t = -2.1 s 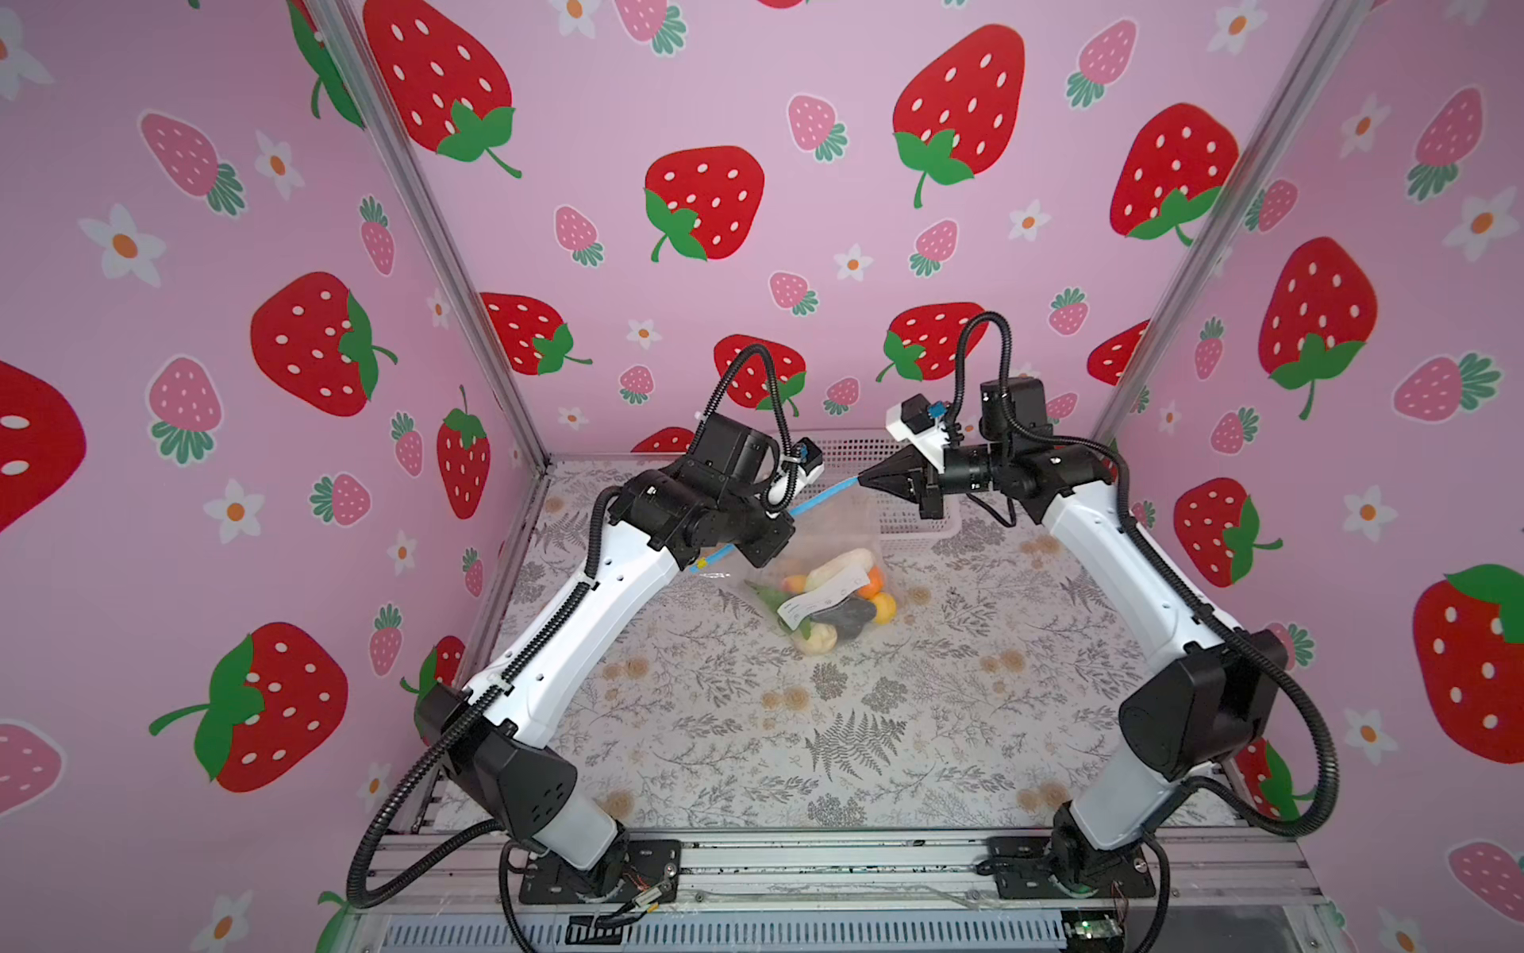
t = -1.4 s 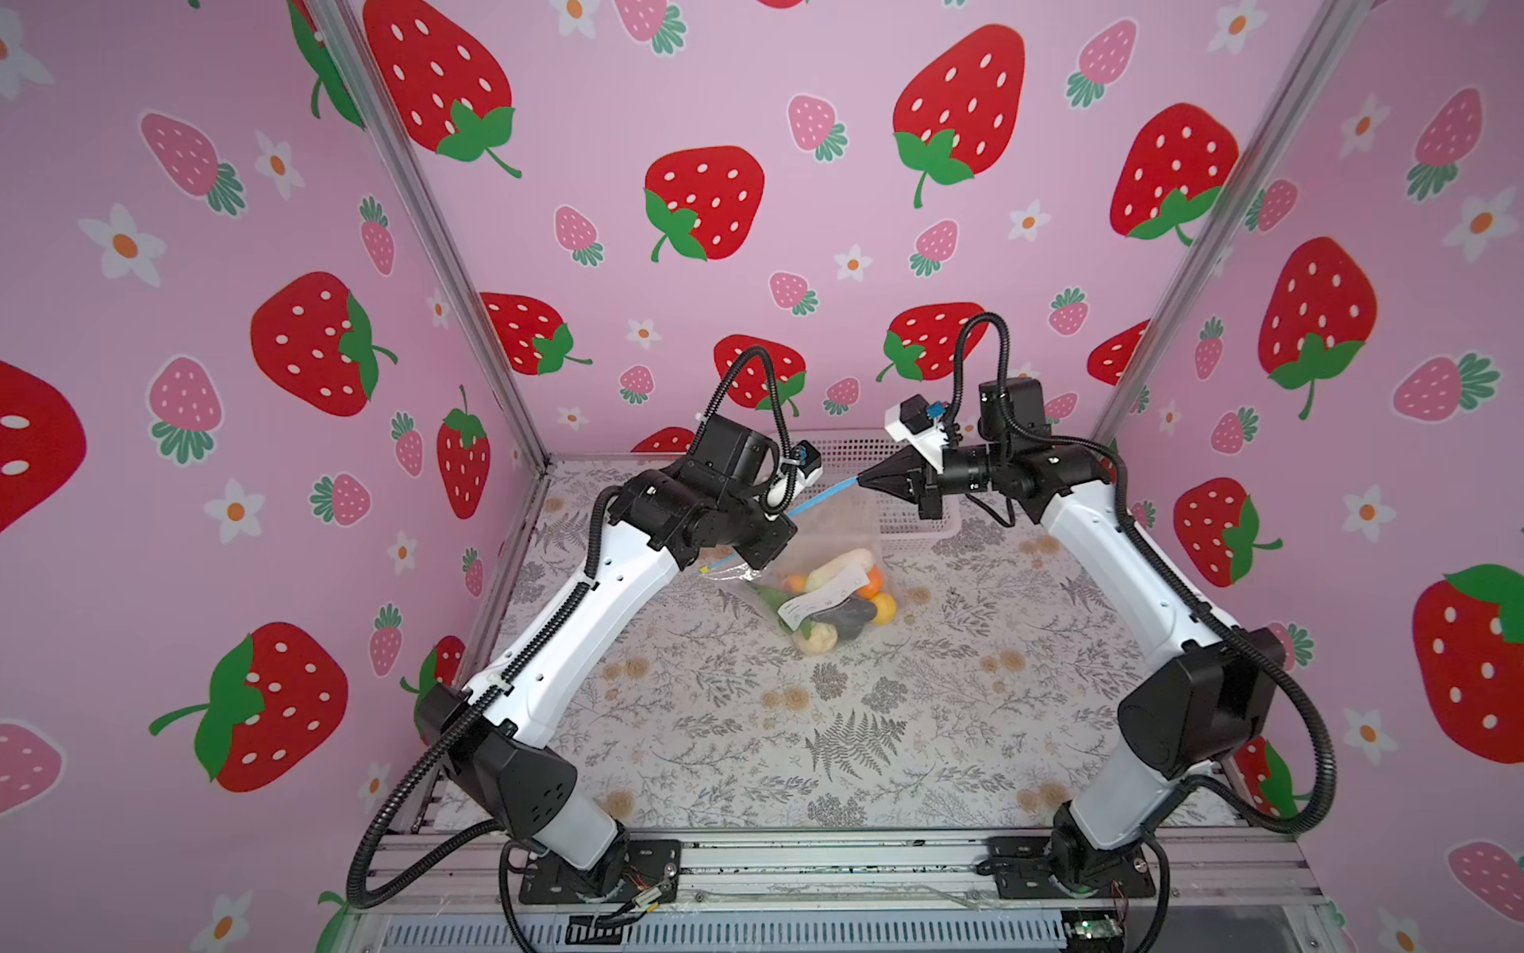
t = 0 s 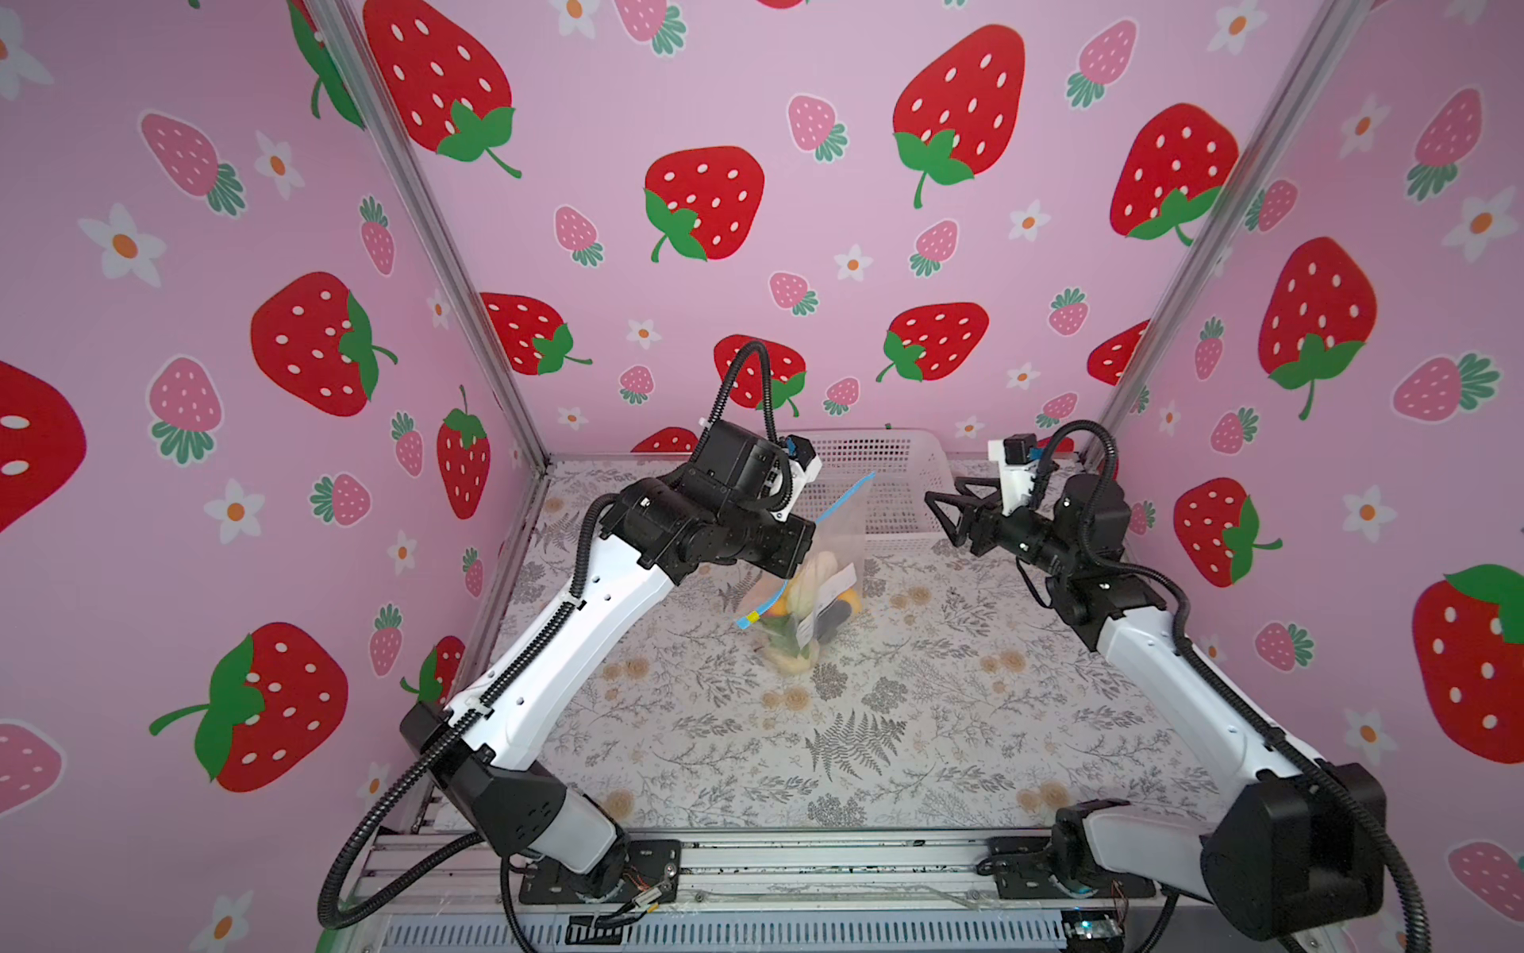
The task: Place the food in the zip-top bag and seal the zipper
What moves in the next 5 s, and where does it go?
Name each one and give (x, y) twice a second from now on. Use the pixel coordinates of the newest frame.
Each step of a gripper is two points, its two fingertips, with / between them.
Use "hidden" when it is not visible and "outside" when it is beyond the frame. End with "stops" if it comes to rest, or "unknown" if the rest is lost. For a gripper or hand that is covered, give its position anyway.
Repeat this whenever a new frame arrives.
clear zip-top bag with toy food: (807, 591) (824, 599) (858, 617) (905, 619) (922, 612) (918, 608) (858, 617) (790, 637) (775, 640) stops
robot's left gripper: (812, 539)/(812, 539) (825, 540)/(825, 540) (878, 548)/(879, 548) (955, 556)/(955, 556) (988, 527)/(988, 527) (878, 568)/(879, 568) (784, 595)/(784, 595) (705, 651)/(706, 651) (689, 650)/(689, 650) (685, 628)/(686, 627) (665, 629)/(677, 618)
robot's right gripper: (929, 496)/(955, 484) (929, 534)/(954, 528) (940, 525)/(970, 522) (988, 505)/(1021, 511) (998, 489)/(1030, 497) (994, 475)/(1023, 481) (926, 510)/(954, 511) (858, 566)/(882, 561) (835, 594)/(857, 585) (834, 590)/(857, 580) (837, 582)/(864, 571)

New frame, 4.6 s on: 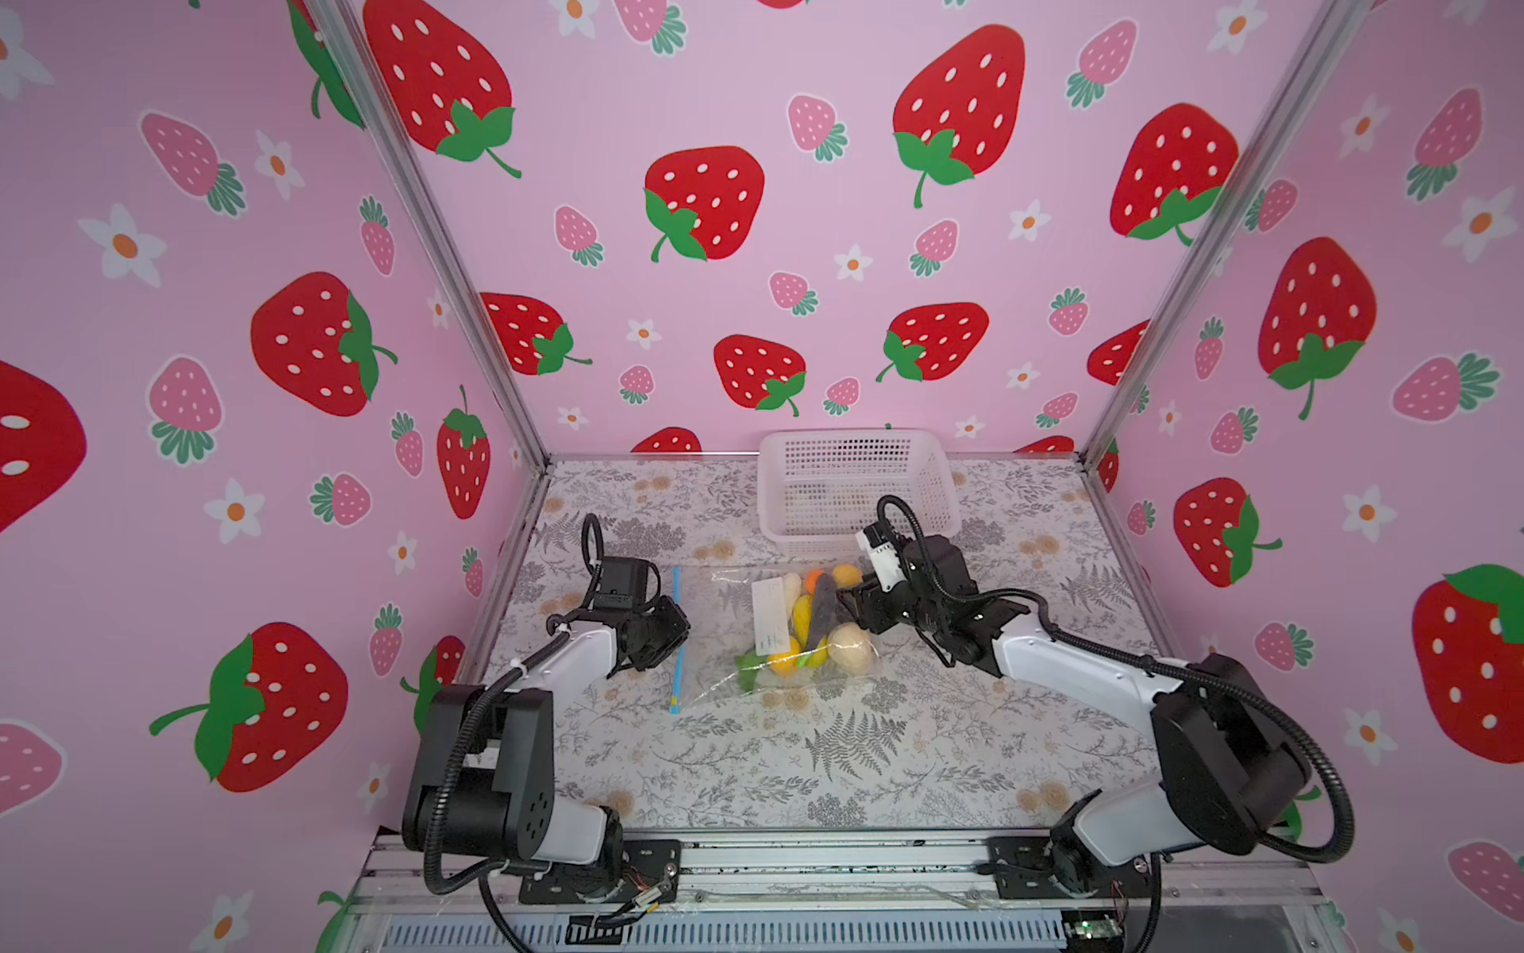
robot's left gripper: (680, 630)/(685, 625) (664, 624)/(678, 612) (678, 629)/(690, 618) (675, 630)/(686, 618) (673, 631)/(684, 619) (639, 579)/(661, 566) (613, 582)/(646, 571) (603, 588)/(639, 581) (588, 584)/(645, 574) (594, 585)/(650, 576) (605, 593)/(659, 588)
robot's right gripper: (834, 589)/(859, 578) (837, 582)/(864, 569) (841, 574)/(869, 562) (851, 573)/(879, 560) (856, 570)/(885, 558) (960, 561)/(1014, 559) (1005, 574)/(1068, 580) stops

